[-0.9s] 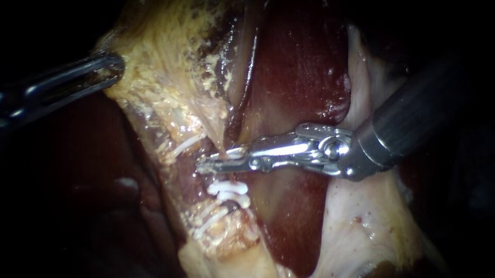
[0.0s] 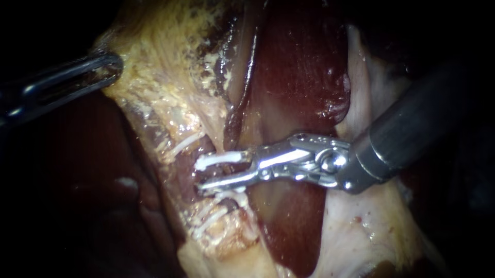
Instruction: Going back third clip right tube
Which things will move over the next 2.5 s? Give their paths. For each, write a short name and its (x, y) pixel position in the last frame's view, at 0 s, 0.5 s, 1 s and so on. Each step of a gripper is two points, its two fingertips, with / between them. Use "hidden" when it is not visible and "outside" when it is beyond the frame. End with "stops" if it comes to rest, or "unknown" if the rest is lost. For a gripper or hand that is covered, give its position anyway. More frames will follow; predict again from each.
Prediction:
yellowish gallbladder with clipped tubes: (184, 104) (184, 104) (186, 104) (190, 105) (201, 107) (217, 109)
white surgical clip: (219, 160) (218, 159) (218, 158) (220, 158) (228, 157) (240, 156)
left gripper: (122, 64)/(118, 59) (122, 65)/(118, 59) (122, 66)/(118, 60) (125, 67)/(121, 62) (146, 75)/(142, 68) (189, 77)/(185, 71)
right gripper: (202, 158)/(197, 188) (211, 154)/(207, 187) (249, 145)/(251, 188) (284, 131)/(288, 182) (296, 123)/(303, 177) (297, 124)/(304, 179)

